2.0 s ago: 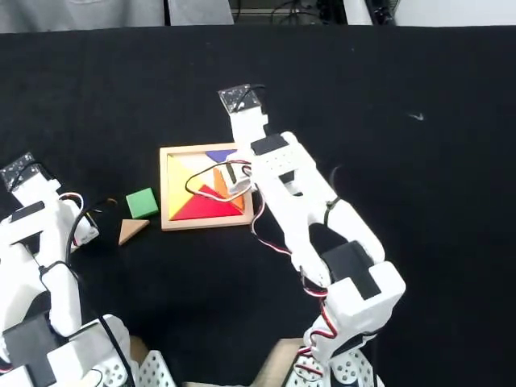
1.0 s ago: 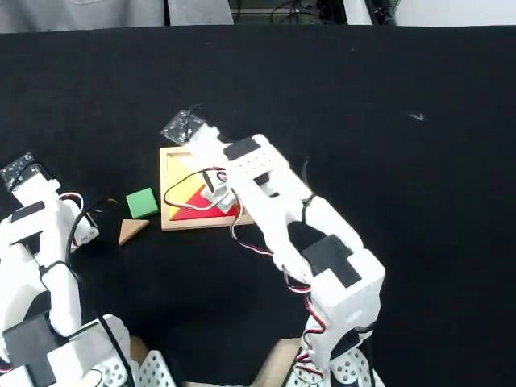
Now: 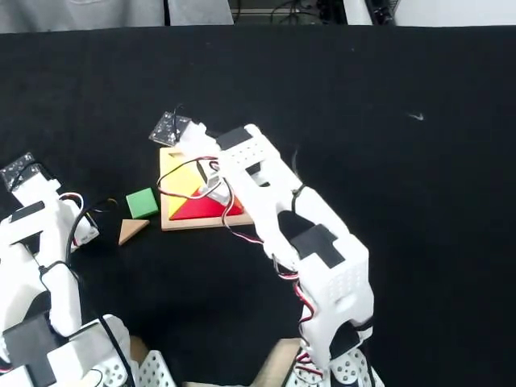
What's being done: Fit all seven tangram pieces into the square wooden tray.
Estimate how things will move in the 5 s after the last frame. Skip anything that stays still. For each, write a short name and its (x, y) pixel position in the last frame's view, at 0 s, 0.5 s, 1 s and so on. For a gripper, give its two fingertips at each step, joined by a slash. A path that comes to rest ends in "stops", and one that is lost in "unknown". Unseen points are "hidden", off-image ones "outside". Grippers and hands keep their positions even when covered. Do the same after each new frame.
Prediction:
orange parallelogram: (227, 189) (227, 189) (227, 189) (227, 189) (227, 189) (227, 189) (227, 189) (228, 187) (228, 185) (226, 178) (223, 171)
right gripper: (230, 184)/(218, 194) (231, 185)/(218, 195) (231, 185)/(219, 195) (231, 185)/(219, 195) (231, 185)/(219, 195) (231, 185)/(220, 195) (230, 185)/(219, 195) (235, 181)/(224, 190) (232, 181)/(223, 190) (231, 175)/(221, 184) (231, 168)/(220, 177)

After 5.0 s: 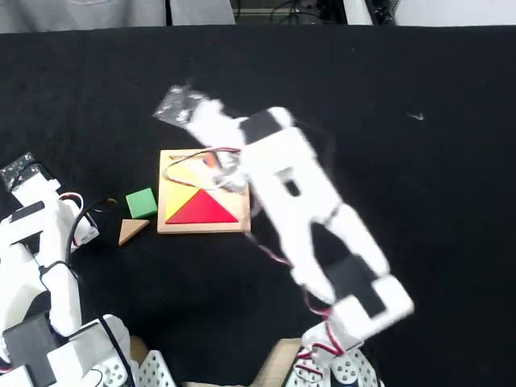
orange parallelogram: (223, 171) (318, 200) (322, 206) (326, 209) (325, 208) (322, 207) (303, 209) (292, 210) (288, 212) (288, 212) (283, 209)
right gripper: (231, 168)/(220, 177) (326, 195)/(312, 196) (329, 200)/(315, 201) (333, 203)/(318, 204) (331, 202)/(317, 204) (327, 202)/(312, 204) (308, 202)/(294, 206) (298, 205)/(284, 210) (293, 208)/(279, 214) (290, 208)/(277, 214) (286, 203)/(272, 209)

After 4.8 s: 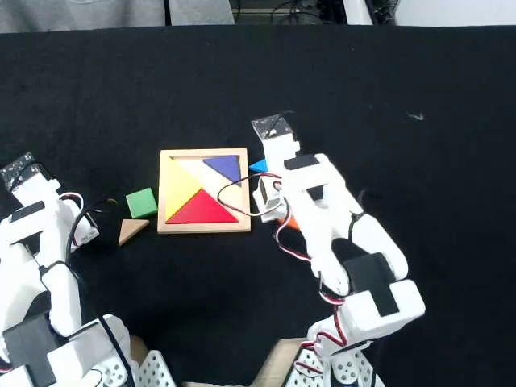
orange parallelogram: (286, 211) (278, 206) (239, 189) (229, 200) (235, 194) (240, 191) stops
left gripper: (79, 239)/(87, 234) (79, 239)/(87, 234) (79, 239)/(87, 234) (79, 239)/(87, 234) (79, 239)/(87, 234) (79, 239)/(87, 234) (79, 239)/(87, 234) (79, 239)/(87, 234) (81, 227)/(96, 218) (99, 210)/(129, 192) (122, 212)/(159, 191)
right gripper: (288, 206)/(274, 212) (282, 199)/(268, 205) (245, 185)/(231, 190) (236, 194)/(221, 196) (237, 189)/(223, 190) (235, 180)/(222, 183) (231, 173)/(219, 177) (229, 168)/(218, 172) (250, 166)/(240, 169) (287, 174)/(277, 177) (293, 186)/(282, 189)

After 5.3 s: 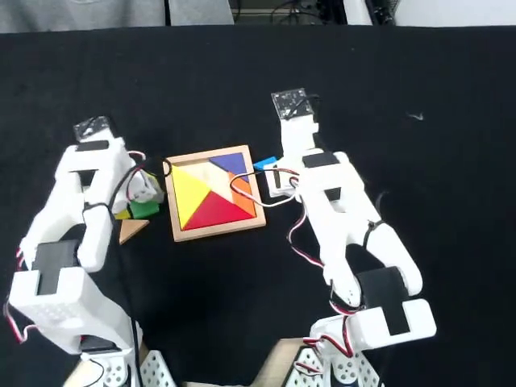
green square: (143, 203) (136, 202) (132, 202) (129, 202) (125, 198) (130, 187) (130, 187) (129, 187) (126, 186) (122, 186) (117, 182)
left gripper: (126, 215)/(160, 197) (121, 205)/(148, 189) (117, 204)/(151, 186) (110, 207)/(146, 195) (110, 203)/(141, 194) (113, 191)/(143, 183) (116, 188)/(151, 181) (114, 184)/(153, 176) (113, 188)/(148, 179) (116, 190)/(131, 185) (109, 187)/(124, 181)

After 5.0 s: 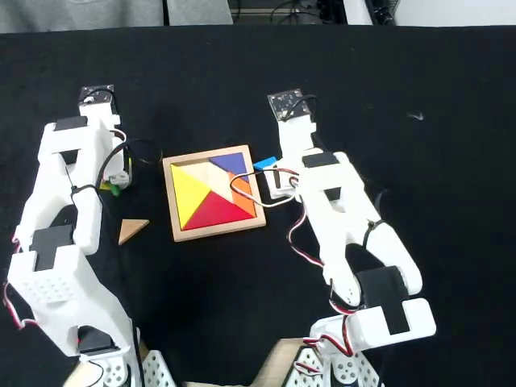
green square: (117, 182) hidden (202, 168) (197, 164) (199, 165) (203, 170) (209, 174) stops
left gripper: (109, 187)/(124, 181) (173, 176)/(189, 171) (197, 175)/(210, 170) (191, 169)/(204, 164) (190, 169)/(210, 165) (189, 166)/(220, 163) (191, 157)/(224, 155) (199, 165)/(230, 164) (145, 155)/(177, 157) (105, 203)/(137, 205) (114, 221)/(147, 238)
right gripper: (293, 187)/(282, 190) (318, 185)/(307, 186) stops

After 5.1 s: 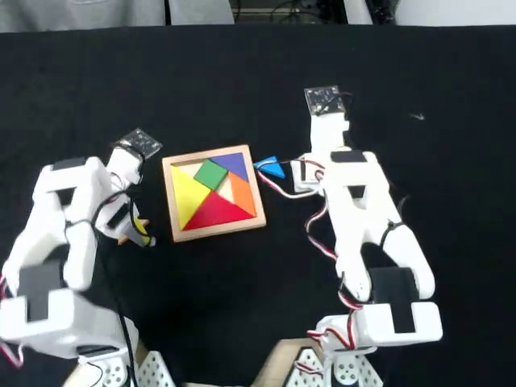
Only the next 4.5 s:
small tan triangle: (131, 229) (131, 229) (131, 229) (130, 229) (128, 228) (138, 215) (169, 185) (232, 191) (232, 190) (227, 189)
left gripper: (118, 223)/(151, 243) (120, 222)/(146, 238) (122, 221)/(145, 237) (123, 221)/(139, 234) (122, 221)/(137, 233) (134, 208)/(147, 218) (166, 177)/(179, 184) (224, 189)/(240, 184) (222, 189)/(239, 182) (218, 185)/(243, 178)

